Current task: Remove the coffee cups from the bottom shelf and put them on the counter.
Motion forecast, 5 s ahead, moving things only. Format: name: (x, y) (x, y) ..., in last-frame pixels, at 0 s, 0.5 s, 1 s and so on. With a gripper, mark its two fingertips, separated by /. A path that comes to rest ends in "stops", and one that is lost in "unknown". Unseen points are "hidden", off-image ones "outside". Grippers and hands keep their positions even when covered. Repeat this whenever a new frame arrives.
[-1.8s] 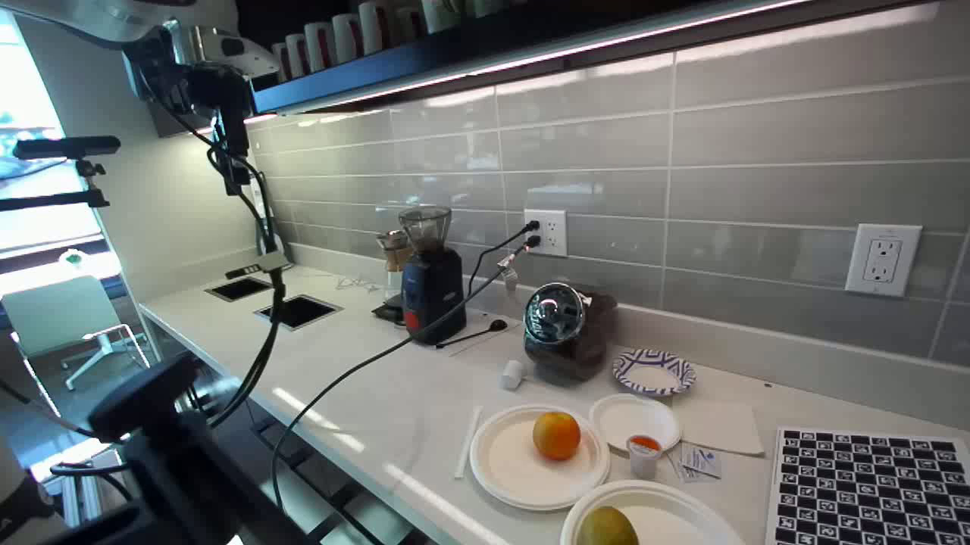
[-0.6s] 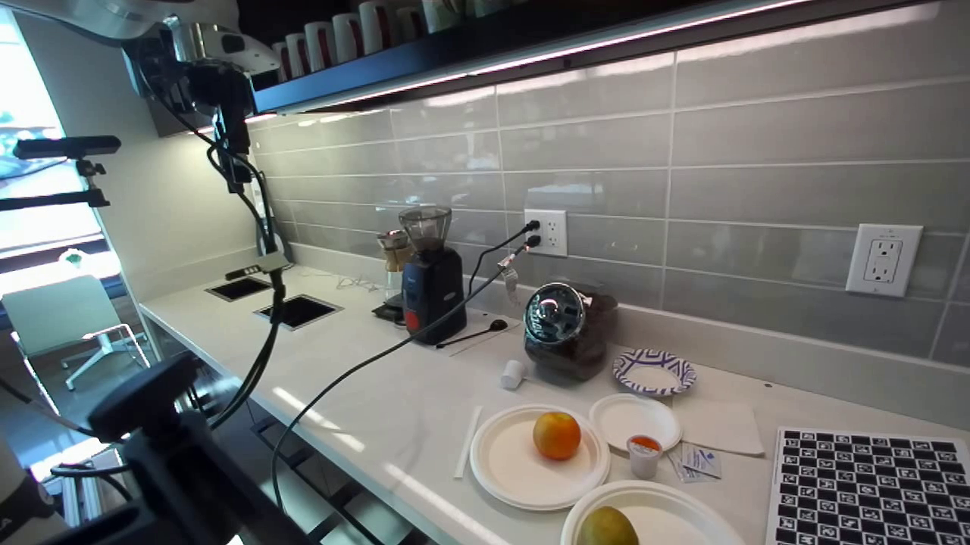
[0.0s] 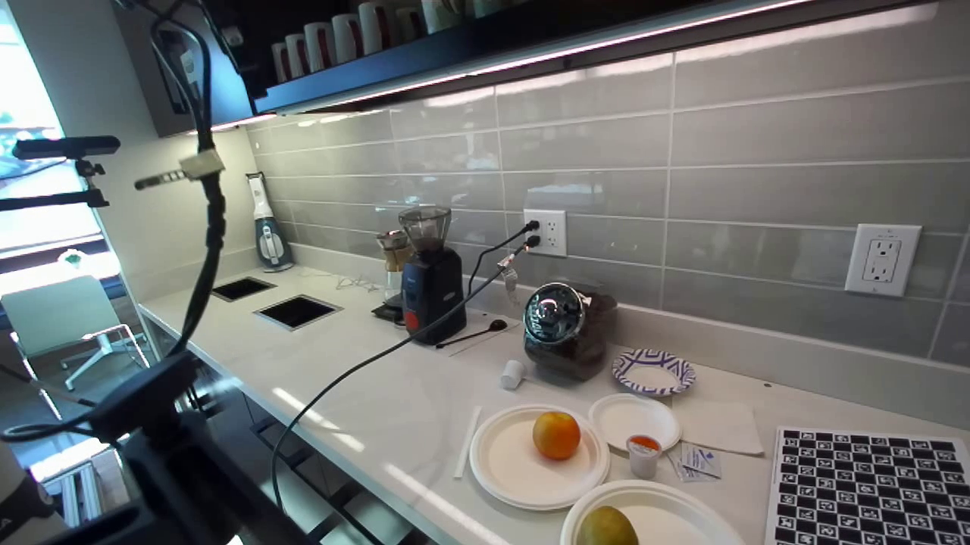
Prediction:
gripper: (251, 68)/(263, 97) outside outside outside outside outside outside outside outside outside outside

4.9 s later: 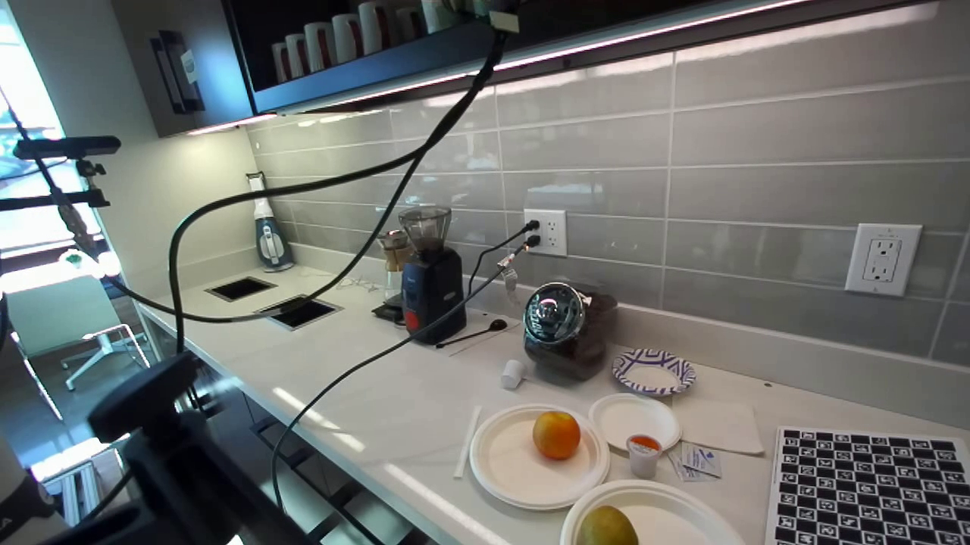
patterned paper coffee cup: (441, 8) (441, 8) (440, 8) (440, 8) (443, 6) (446, 5) (414, 9) (381, 13) (350, 34) (335, 52) (332, 96)
patterned paper coffee cup: (485, 2) (485, 2) (485, 2) (485, 2) (485, 1) (485, 0) (453, 6) (418, 13) (386, 39) (370, 60) (364, 106)
gripper: outside outside outside outside outside outside outside outside (370, 4)/(368, 5) (357, 28)/(355, 28) (357, 69)/(355, 69)

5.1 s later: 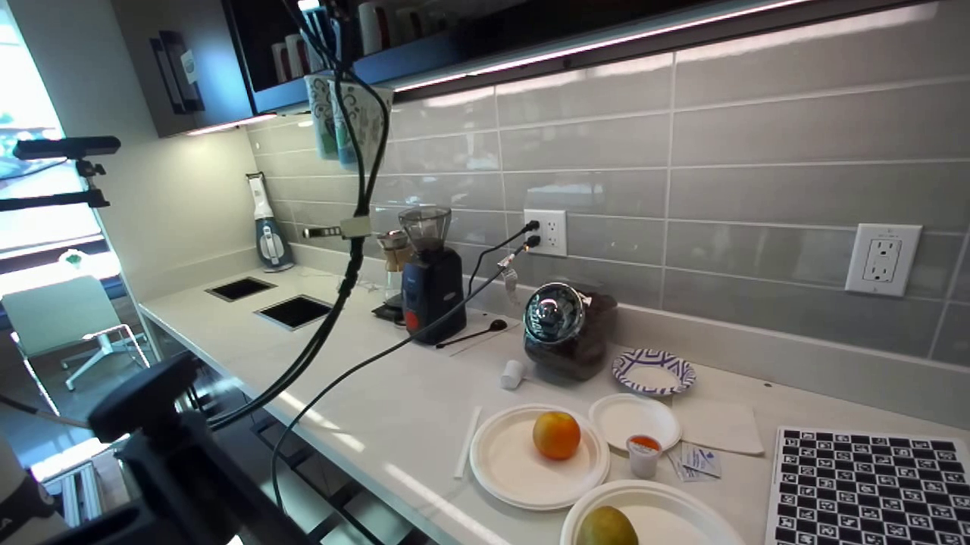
patterned paper coffee cup: (332, 117) (346, 199) (356, 247) (362, 275) (377, 321) (389, 354) (393, 372) (395, 383) stops
patterned paper coffee cup: (362, 127) (379, 208) (389, 255) (395, 282) (411, 327) (421, 361) (423, 380) (424, 394) stops
gripper: (354, 98)/(353, 98) (368, 179)/(366, 179) (383, 230)/(381, 230) (382, 251)/(380, 251) (396, 303)/(394, 303) (411, 340)/(409, 339) (410, 357)/(408, 357) (415, 371)/(410, 369) (426, 377)/(403, 369) (432, 372)/(397, 361) (440, 355)/(407, 342)

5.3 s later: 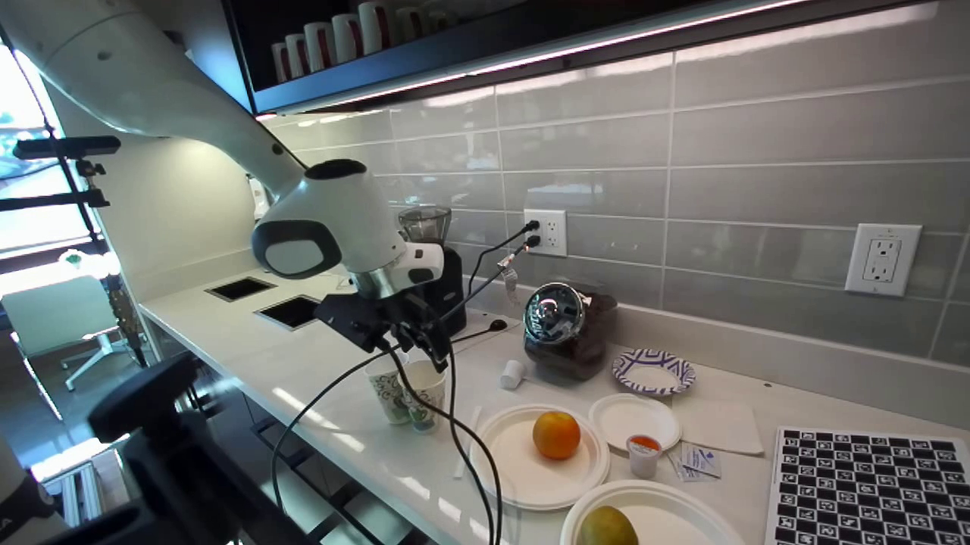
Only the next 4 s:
gripper: (442, 368)/(410, 350) (437, 385)/(409, 361) (437, 401)/(415, 381) (437, 396)/(429, 389) (439, 390)/(438, 388) (444, 395)/(443, 394) (447, 402)/(446, 401) (454, 402)/(442, 387) (454, 372)/(426, 349)

